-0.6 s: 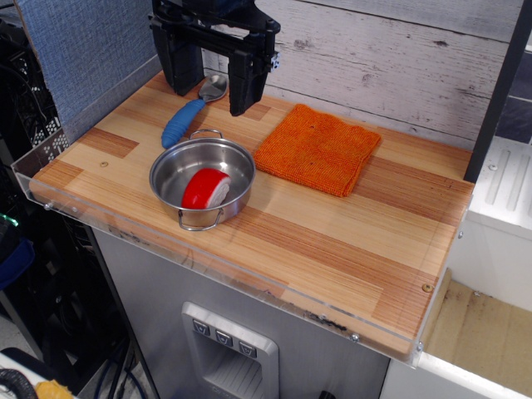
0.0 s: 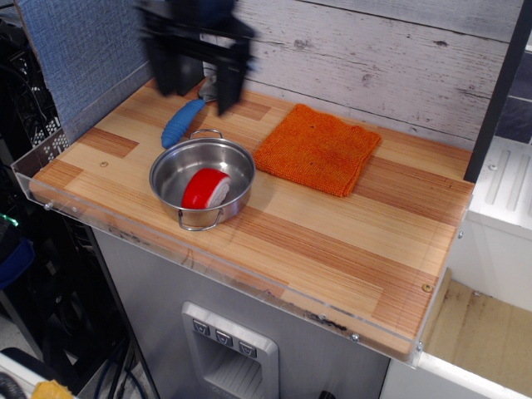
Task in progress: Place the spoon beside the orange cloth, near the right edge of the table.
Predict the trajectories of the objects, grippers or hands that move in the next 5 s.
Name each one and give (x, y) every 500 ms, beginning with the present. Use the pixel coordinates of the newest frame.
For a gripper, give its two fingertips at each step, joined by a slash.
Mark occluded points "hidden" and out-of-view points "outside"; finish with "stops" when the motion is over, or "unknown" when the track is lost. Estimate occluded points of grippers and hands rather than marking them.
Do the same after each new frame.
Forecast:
blue-handled spoon: (194, 110) (194, 110) (194, 110) (194, 110) (194, 109) (194, 110) (194, 113) (173, 77) (205, 64) (303, 98) (357, 151)
black robot gripper: (169, 93)/(225, 113) (156, 95)/(210, 111) (144, 97)/(194, 109) (136, 99)/(184, 108) (147, 106)/(193, 114) (160, 113)/(199, 121) (175, 122)/(204, 129) (150, 90)/(179, 97) (179, 78)/(210, 87) (274, 117)/(310, 127) (328, 171)/(365, 184)

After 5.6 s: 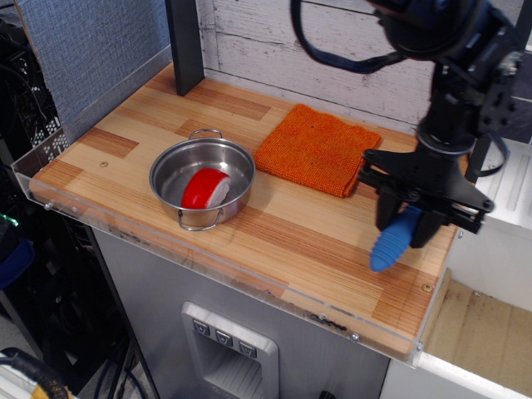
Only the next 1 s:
blue-handled spoon: (411, 212) (397, 207) (396, 214)
black robot gripper: (383, 230)/(417, 246) (369, 225)/(404, 239) (368, 234)/(402, 247)

